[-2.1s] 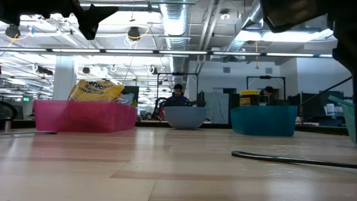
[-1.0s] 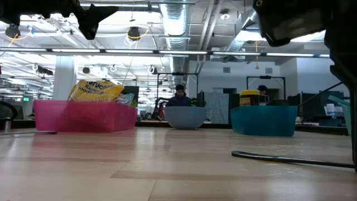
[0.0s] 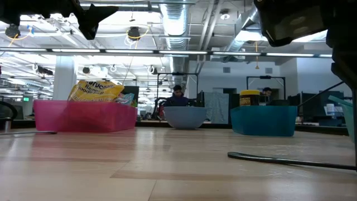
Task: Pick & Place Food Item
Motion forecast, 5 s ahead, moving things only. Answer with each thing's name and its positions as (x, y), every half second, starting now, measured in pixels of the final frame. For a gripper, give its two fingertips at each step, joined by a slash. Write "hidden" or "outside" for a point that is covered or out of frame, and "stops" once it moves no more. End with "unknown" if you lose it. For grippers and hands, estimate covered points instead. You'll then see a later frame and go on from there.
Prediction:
dark metal utensil: (326, 165) (326, 165) (305, 128) (285, 92) (304, 79) (333, 71) (352, 74) (354, 86) (355, 95) (355, 97) hidden
robot's right gripper: outside outside (308, 120)/(308, 120) (253, 81)/(253, 81) (293, 60)/(293, 60) (330, 53)/(330, 53) outside outside outside outside outside

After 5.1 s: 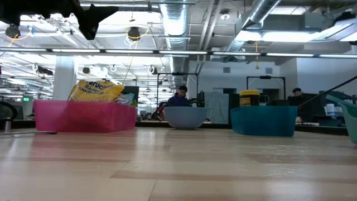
robot's left gripper: (118, 7)/outside (118, 7)/outside (118, 7)/outside (118, 7)/outside (118, 7)/outside (118, 6)/outside (118, 6)/outside (118, 5)/outside outside outside (110, 14)/outside
robot's right gripper: outside outside outside (310, 33)/(311, 34) (243, 44)/(243, 44) (185, 38)/(185, 38) (160, 57)/(160, 57) (165, 76)/(165, 76) (165, 75)/(165, 75) (167, 82)/(167, 82) (174, 101)/(174, 101)

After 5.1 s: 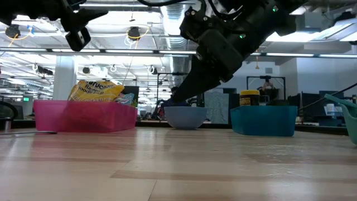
robot's left gripper: (108, 11)/outside outside (86, 47)/(86, 47) (17, 99)/(17, 99) outside outside (3, 106)/(3, 106) outside outside outside outside

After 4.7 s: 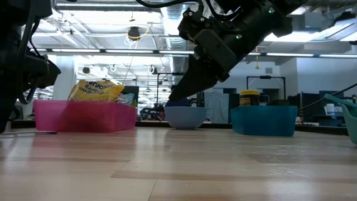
silver metal spoon: (14, 133) (14, 133) (10, 132) (7, 132) (7, 132) (7, 132) (7, 132) (7, 132) (7, 132) (8, 131) (13, 129)

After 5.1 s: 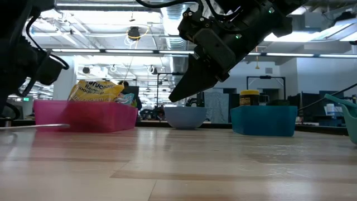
silver metal spoon: (14, 128) (27, 110) (51, 75) (84, 56) (114, 41) (130, 41) (133, 41) (133, 40) (141, 35) (147, 30) (154, 30)
robot's left gripper: outside (6, 116)/(5, 115) (37, 73)/(37, 72) (82, 35)/(82, 34) (120, 37)/(119, 37) (135, 43)/(135, 43) (135, 42)/(135, 42) (135, 42)/(135, 42) (142, 33)/(142, 33) (148, 32)/(149, 32) (156, 36)/(156, 35)
robot's right gripper: (171, 99)/(171, 99) (171, 99)/(171, 99) (171, 99)/(171, 99) (167, 93)/(167, 93) (182, 74)/(182, 74) (201, 74)/(201, 74) (197, 49)/(197, 49) (183, 41)/(183, 41) (194, 48)/(194, 48) (183, 25)/(183, 25) (177, 10)/(176, 19)

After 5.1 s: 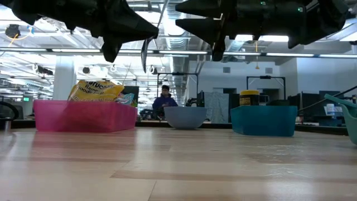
silver metal spoon: (156, 31) (160, 25) (170, 29) (173, 26) (177, 25) (177, 25) (177, 25) (177, 25) (178, 26) stops
robot's left gripper: (157, 33)/(157, 33) (160, 28)/(160, 28) (171, 32)/(171, 31) (174, 29)/(174, 28) (177, 29)/(178, 29) (179, 28)/(179, 27) (178, 29)/(178, 29) (178, 30)/(178, 28) (177, 37)/(178, 30) (176, 43)/(178, 24) (172, 37)/(173, 17)
robot's right gripper: (177, 9)/(176, 21) (177, 7)/(176, 23) (176, 14)/(176, 26) (176, 13)/(176, 26) (176, 13)/(176, 25) (176, 16)/(176, 25) (173, 20)/(173, 23) (173, 21)/(173, 22) (173, 21)/(173, 23) stops

